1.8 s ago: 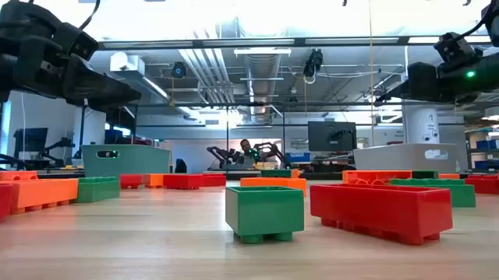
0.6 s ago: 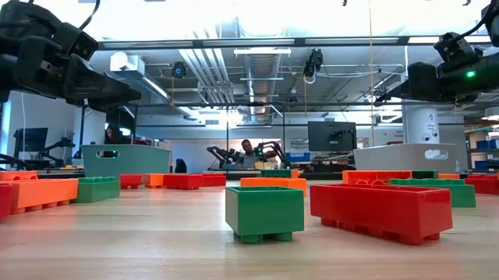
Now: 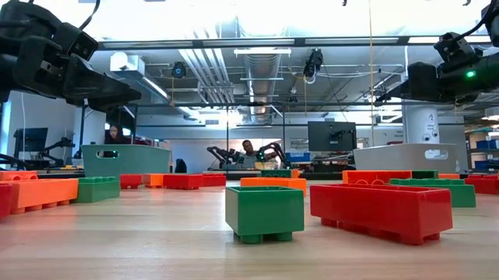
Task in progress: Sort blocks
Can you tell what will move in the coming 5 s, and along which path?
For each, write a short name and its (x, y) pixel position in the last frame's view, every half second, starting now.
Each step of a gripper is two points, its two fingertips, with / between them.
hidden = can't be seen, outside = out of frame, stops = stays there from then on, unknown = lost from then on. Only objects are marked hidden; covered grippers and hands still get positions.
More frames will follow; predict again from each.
left gripper: (141, 95)/(137, 97) (141, 95)/(137, 97) (141, 95)/(137, 97) (141, 95)/(137, 97) (143, 75)/(142, 84) (132, 32)/(143, 49) (132, 21)/(142, 39) (132, 9)/(141, 29) (133, 1)/(141, 23) (135, 7)/(145, 30) (149, 23)/(155, 45)
right gripper: (375, 100)/(378, 102) (375, 100)/(378, 102) (375, 100)/(378, 102) (375, 100)/(378, 102) (376, 100)/(379, 101) (385, 89)/(389, 90) (387, 63)/(392, 73) (389, 38)/(394, 56) (389, 18)/(395, 43) (381, 20)/(392, 45) (371, 32)/(392, 50)

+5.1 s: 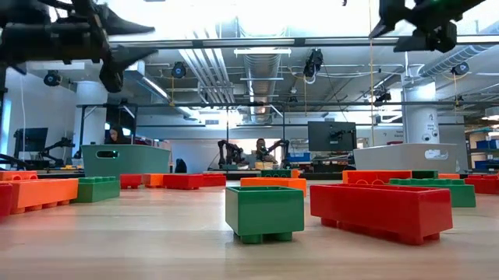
left gripper: (155, 30)/(158, 51) (155, 30)/(154, 44) (160, 61)/(157, 70) (164, 101)/(166, 99) (163, 149)/(165, 144) (199, 159)/(192, 173) (219, 111)/(199, 107) (229, 4)/(228, 23) (226, 0)/(220, 0) (206, 40)/(198, 52) (213, 76)/(203, 87)
right gripper: (369, 37)/(393, 51) (358, 57)/(384, 62) (352, 56)/(378, 62) (345, 56)/(369, 63) (344, 48)/(367, 58) (344, 47)/(367, 60) (342, 44)/(363, 59) (340, 41)/(361, 59) (345, 25)/(366, 39) (343, 4)/(358, 16) (345, 0)/(358, 16)

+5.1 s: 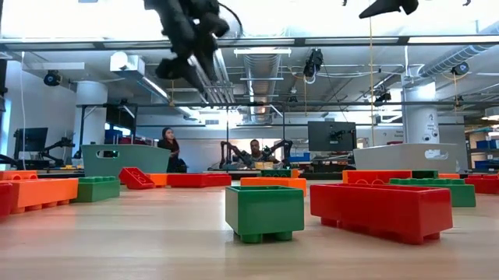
red block: (216, 180) (216, 180) (216, 180) (216, 180) (216, 180) (217, 156) (219, 117) (180, 62) (145, 8) hidden hidden
left gripper: (215, 82)/(205, 93) (222, 124)/(210, 128) (231, 159)/(214, 161) (228, 178)/(212, 174) (226, 186)/(214, 180) (227, 162)/(216, 157) (228, 121)/(216, 118) (191, 67)/(178, 66) (158, 16)/(147, 17) outside outside
right gripper: (345, 0)/(359, 17) (347, 0)/(360, 16) (347, 0)/(360, 16) (347, 0)/(360, 16) (347, 0)/(360, 16) (347, 0)/(360, 16) (347, 0)/(360, 16) (346, 2)/(362, 18) (341, 10)/(360, 23) (336, 16)/(356, 26) (336, 13)/(356, 24)

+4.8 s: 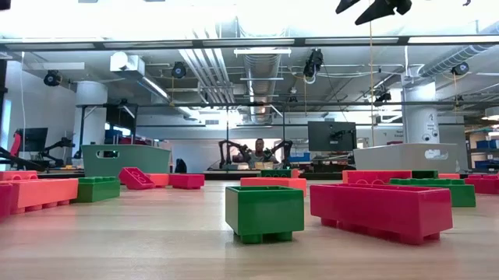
left gripper: outside outside outside outside (166, 19)/(165, 42) (180, 34)/(174, 55) (199, 53)/(187, 70) (195, 47)/(184, 63) (174, 48)/(164, 62) (162, 51)/(151, 62) (150, 53)/(139, 62)
right gripper: (336, 13)/(356, 24) (336, 13)/(356, 24) (337, 13)/(356, 23) (330, 11)/(349, 21) (324, 23)/(343, 29) (316, 47)/(333, 47) (308, 72)/(321, 65) (305, 93)/(317, 82) (284, 112)/(296, 110) (280, 135)/(290, 132) (277, 159)/(284, 155)

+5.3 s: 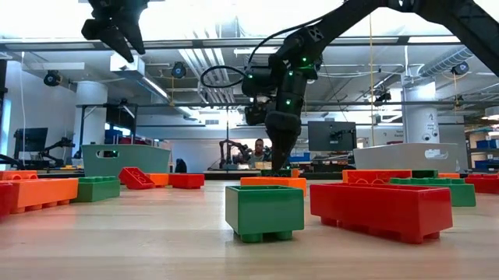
green block: (276, 176) (279, 179) (279, 179) (284, 135) (330, 131) (376, 127) hidden hidden hidden hidden hidden
left gripper: (143, 54)/(132, 62) (143, 54)/(132, 62) (144, 54)/(133, 62) (154, 48)/(143, 58) (161, 43)/(149, 53) (169, 37)/(156, 49) (172, 36)/(158, 47) (172, 36)/(158, 47) (182, 26)/(169, 41) (200, 32)/(189, 49) (213, 37)/(205, 58)
right gripper: (275, 173)/(281, 168) (279, 185)/(283, 181) (279, 185)/(283, 182) (282, 142)/(289, 138) (326, 137)/(336, 133) (369, 132)/(384, 129) (389, 153)/(405, 152) (388, 153)/(408, 152) (374, 110)/(386, 112) (367, 75)/(372, 79) (363, 61)/(367, 67)

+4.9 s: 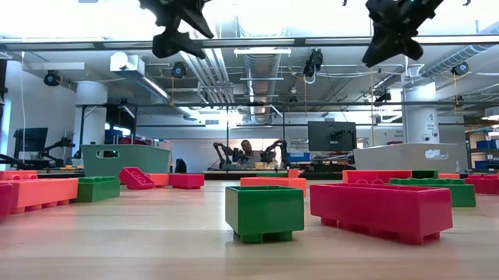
orange block: (273, 188) (273, 188) (273, 188) (273, 188) (273, 188) (273, 188) (273, 188) (266, 179) (255, 164) (233, 150) (196, 138)
left gripper: (213, 37)/(204, 58) (215, 37)/(207, 59) (216, 33)/(210, 57) (251, 54)/(253, 76) (261, 128)/(264, 121) (260, 158)/(270, 151) (259, 187)/(276, 180) (254, 189)/(271, 182) (246, 172)/(260, 164) (228, 157)/(236, 150) (196, 144)/(195, 139)
right gripper: (363, 61)/(367, 68) (363, 59)/(368, 65) (373, 48)/(378, 55) (380, 39)/(384, 50) (385, 29)/(388, 46) (387, 30)/(390, 49) (388, 31)/(392, 52) (389, 31)/(392, 53) (388, 32)/(391, 53) (383, 35)/(387, 55) (371, 42)/(377, 59)

